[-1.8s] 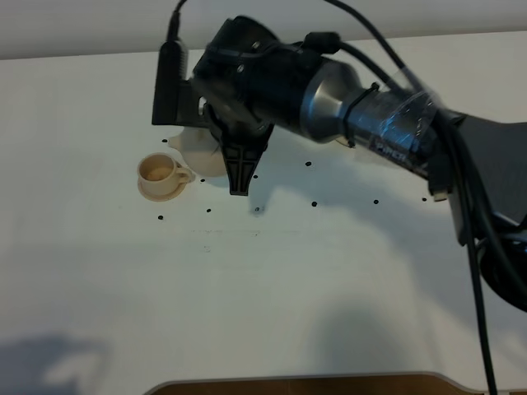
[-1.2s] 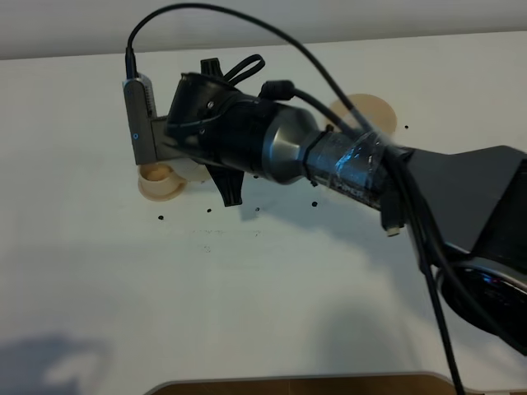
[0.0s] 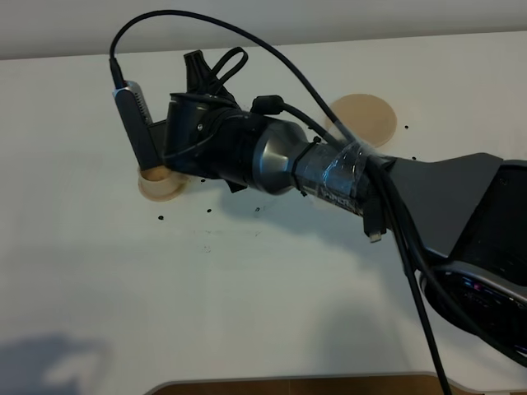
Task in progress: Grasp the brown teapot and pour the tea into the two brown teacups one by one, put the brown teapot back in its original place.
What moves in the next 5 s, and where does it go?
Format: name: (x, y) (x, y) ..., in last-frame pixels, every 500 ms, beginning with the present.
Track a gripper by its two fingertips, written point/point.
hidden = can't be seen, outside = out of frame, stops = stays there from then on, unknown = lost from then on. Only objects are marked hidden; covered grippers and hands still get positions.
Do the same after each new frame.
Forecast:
brown teapot: (194, 147) hidden (194, 132) (193, 131) (190, 128) (186, 125) (181, 123) (177, 121) (174, 119) (173, 118) (176, 123)
black robot gripper: (222, 147)/(221, 139) (222, 135)/(218, 128) (221, 126)/(216, 119) (219, 118)/(213, 112) (216, 110)/(209, 105) (210, 104)/(202, 100) (204, 101)/(196, 97) (198, 98)/(189, 94) (194, 95)/(185, 91) (191, 93)/(182, 90) (196, 99)/(188, 96)

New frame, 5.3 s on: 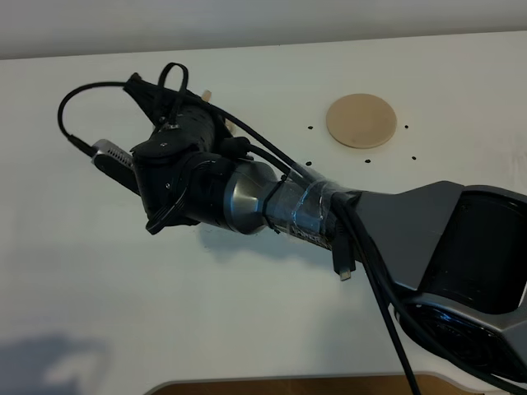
brown teapot: (181, 128) hidden (162, 188) (187, 170) (220, 147) (253, 124) (325, 95) (349, 107) (359, 102) (365, 109) (363, 110)
black robot gripper: (206, 108)/(198, 104) (205, 146)/(201, 138) (194, 193)/(196, 185) (216, 186)/(219, 177) (250, 160)/(254, 152) (284, 135)/(288, 127) (355, 109)/(359, 101) (375, 124)/(380, 117) (383, 120)/(389, 114) (389, 126)/(395, 120) (387, 128)/(393, 121)

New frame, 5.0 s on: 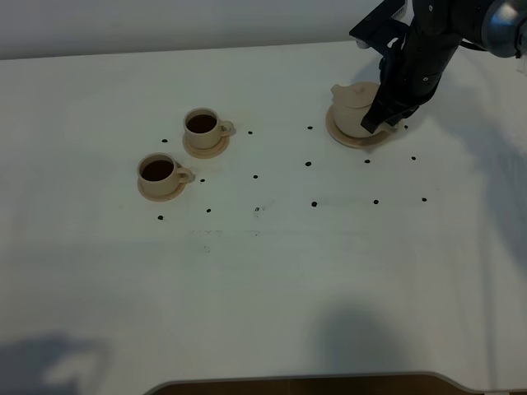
black robot gripper: (387, 128)/(393, 121) (384, 133)/(394, 124) (392, 142)/(414, 129) (416, 158)/(449, 142) (436, 172)/(478, 153) outside outside outside outside outside outside

